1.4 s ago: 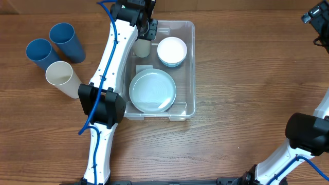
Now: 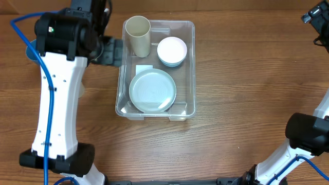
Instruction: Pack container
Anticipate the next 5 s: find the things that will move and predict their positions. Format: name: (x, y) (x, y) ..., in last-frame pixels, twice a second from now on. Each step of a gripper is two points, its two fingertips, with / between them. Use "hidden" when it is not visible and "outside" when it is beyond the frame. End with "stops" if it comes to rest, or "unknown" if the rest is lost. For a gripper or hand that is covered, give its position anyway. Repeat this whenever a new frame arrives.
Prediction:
beige cup: (64, 80) (65, 80) (65, 80) (73, 62) (87, 34) (118, 10) (130, 11) (135, 21) (137, 29) stops
robot's left gripper: (82, 53)/(115, 56) (63, 75)/(91, 67) (81, 76)/(89, 74) (86, 75)/(86, 75) (84, 37)/(85, 37) (124, 9)/(124, 9) (135, 18)/(135, 18) (141, 22)/(141, 22) (139, 18)/(143, 19) (122, 24)/(137, 26) (56, 25)/(86, 20)

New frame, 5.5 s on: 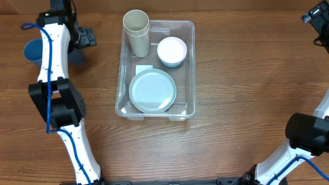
blue cup: (68, 45) (67, 38) (81, 21) (122, 24) (133, 43) (137, 45) (137, 44) (138, 47) (140, 49) stops
blue cup: (43, 58) (31, 67) stops
robot's left gripper: (70, 48)/(92, 43) (82, 43)/(83, 43) (90, 17)/(90, 17) (136, 42)/(136, 42) (145, 54)/(145, 54) (147, 51)/(147, 51) (147, 51)/(147, 51) (147, 52)/(147, 52) (145, 50)/(149, 53) (143, 48)/(151, 54) (146, 49)/(149, 51)

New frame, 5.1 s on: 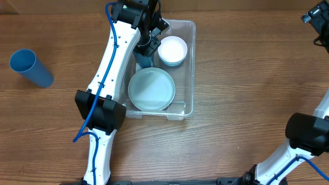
robot's left gripper: (146, 49)/(149, 51) (147, 49)/(149, 52) (148, 56)/(148, 56) (145, 56)/(145, 56) (139, 48)/(148, 57) (122, 27)/(141, 40) (38, 41)/(63, 36) (39, 60)/(59, 52) (43, 59)/(60, 50) (35, 44)/(56, 36) (29, 54)/(50, 44)

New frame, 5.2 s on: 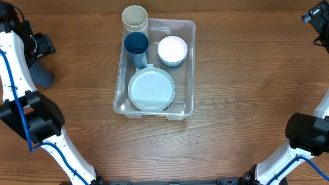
blue cup: (31, 67) (46, 59) (119, 9) (138, 26) (138, 35) (139, 40) (139, 42) stops
robot's left gripper: (37, 60)/(54, 52) (52, 48)/(52, 48) (124, 18)/(124, 18) (140, 32)/(140, 32) (142, 37)/(143, 37) (145, 39)/(145, 39) (142, 41)/(142, 41) (143, 42)/(143, 42) (138, 38)/(150, 47) (126, 33)/(153, 49) (90, 30)/(130, 46)

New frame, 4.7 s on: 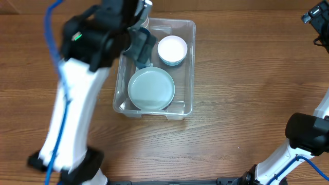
robot's left gripper: (112, 29)/(144, 45) (94, 31)/(132, 47) (56, 14)/(105, 28) (72, 54)/(112, 66) (87, 94)/(120, 104) (100, 105)/(127, 114) stops
robot's right gripper: (307, 21)/(327, 44) (307, 21)/(327, 44) (307, 21)/(327, 44) (307, 21)/(327, 44) (307, 21)/(328, 44) (307, 21)/(327, 44) (307, 21)/(327, 44) (307, 21)/(327, 44) (292, 5)/(320, 28) (284, 10)/(311, 23) (250, 88)/(272, 88)

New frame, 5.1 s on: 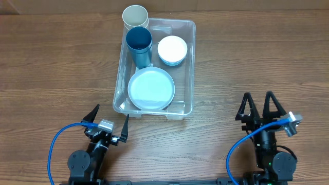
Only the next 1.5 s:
robot's right gripper: (247, 93)/(268, 93) (232, 102)/(258, 99) (228, 106)/(254, 102) (228, 106)/(254, 102)

